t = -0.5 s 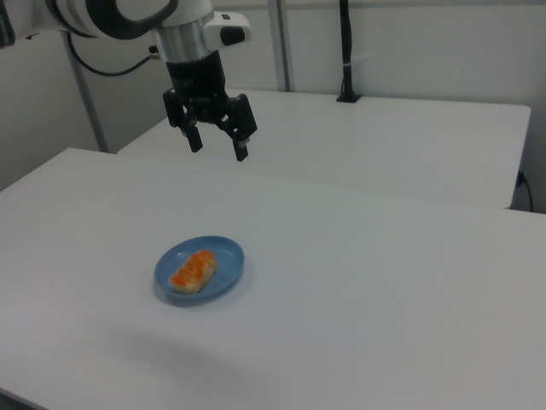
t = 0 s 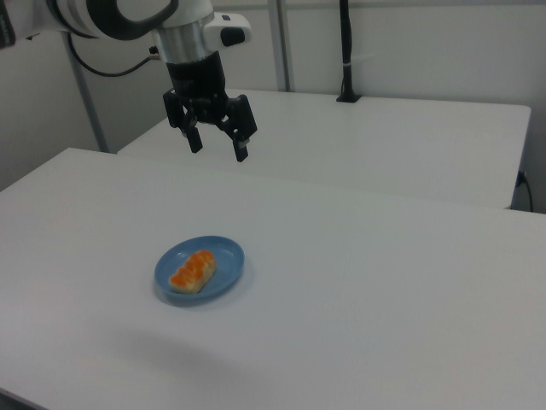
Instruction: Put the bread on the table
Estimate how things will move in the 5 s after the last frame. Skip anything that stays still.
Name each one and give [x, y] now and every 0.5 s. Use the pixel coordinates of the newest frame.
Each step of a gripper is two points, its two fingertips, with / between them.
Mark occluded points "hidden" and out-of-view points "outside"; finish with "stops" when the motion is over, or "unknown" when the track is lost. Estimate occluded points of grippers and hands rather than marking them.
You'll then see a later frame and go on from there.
orange-topped bread roll: [193, 272] [193, 272] [193, 272] [193, 272] [193, 272] [193, 272] [193, 272] [214, 282] [271, 308] [321, 332] [341, 344]
gripper: [243, 159]/[201, 151] [240, 162]/[198, 154] [236, 164]/[194, 157] [229, 191]/[188, 185] [217, 227]/[180, 221] [208, 255]/[174, 247] [210, 273]/[183, 265] [205, 270]/[194, 266] [256, 273]/[241, 271] [340, 334]/[324, 330] [364, 347]/[337, 342]

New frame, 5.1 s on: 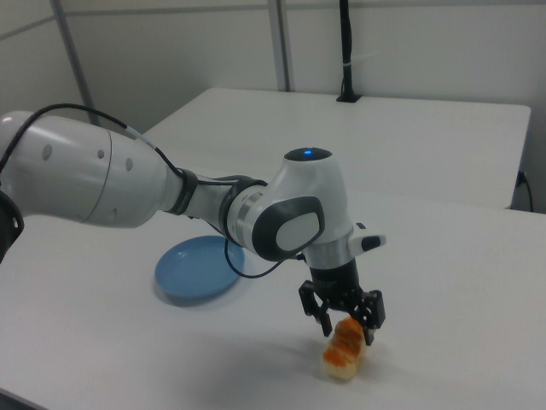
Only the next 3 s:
gripper: [370, 344]/[334, 337] [352, 263]/[312, 250] [248, 177]/[220, 162] [225, 170]/[193, 159] [225, 168]/[191, 158] [216, 164]/[181, 154] [214, 161]/[179, 149]

